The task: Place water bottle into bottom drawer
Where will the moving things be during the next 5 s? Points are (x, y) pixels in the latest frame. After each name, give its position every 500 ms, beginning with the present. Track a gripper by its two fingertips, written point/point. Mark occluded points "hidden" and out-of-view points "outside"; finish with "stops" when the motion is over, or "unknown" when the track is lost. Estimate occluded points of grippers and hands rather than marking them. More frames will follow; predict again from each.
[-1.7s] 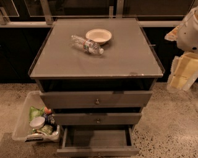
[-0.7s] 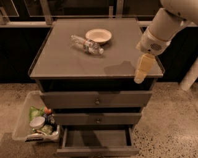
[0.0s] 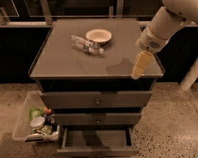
robot gripper with yellow fingers: (135, 78)/(136, 44) (126, 70)/(129, 38) (117, 63)/(121, 33) (115, 64)/(120, 35) (107, 62)/(110, 34) (95, 60)/(97, 33) (84, 58)/(83, 31) (79, 60)/(76, 33) (79, 60)/(76, 34) (80, 60)/(78, 35) (81, 61)/(80, 36)

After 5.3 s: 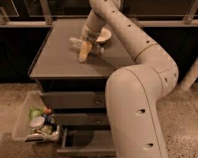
clear plastic water bottle: (86, 46) (84, 48) (84, 48) (85, 48) (92, 43) (95, 41) (94, 42) (100, 42) (108, 50) (114, 62) (122, 80)
robot gripper with yellow fingers: (82, 61)/(82, 37) (81, 59)/(81, 41) (80, 56)/(81, 43) (81, 56)/(83, 43) (87, 51)/(89, 38) (90, 50)/(92, 37) (89, 51)/(90, 38) (93, 52)/(96, 38) (100, 59)/(103, 45) (106, 70)/(108, 57) (113, 87)/(116, 75)

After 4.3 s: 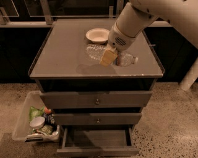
clear plastic water bottle: (111, 56) (119, 74) (128, 92) (133, 105) (135, 111) (137, 120) (138, 129) (140, 138) (140, 141) (139, 143) (138, 144)
robot gripper with yellow fingers: (103, 65)/(105, 51) (110, 82)/(113, 69) (117, 99)/(121, 86) (122, 110)/(126, 98) (124, 116)/(128, 105) (126, 124)/(130, 114) (128, 131)/(131, 122) (130, 139)/(132, 131) (130, 142)/(132, 134) (130, 143)/(132, 136) (130, 143)/(131, 137)

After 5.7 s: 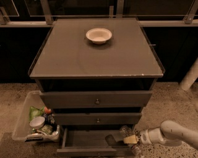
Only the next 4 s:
clear plastic water bottle: (131, 141) (126, 142) (122, 142) (118, 142) (118, 140) (118, 137) stops
robot gripper with yellow fingers: (124, 141)/(126, 135) (120, 141)/(121, 136) (115, 142)/(117, 137) (112, 141)/(113, 136) (112, 138)/(113, 134) (112, 135)/(113, 131) (111, 134)/(113, 131) (110, 134)/(112, 130) (109, 133)/(111, 130)

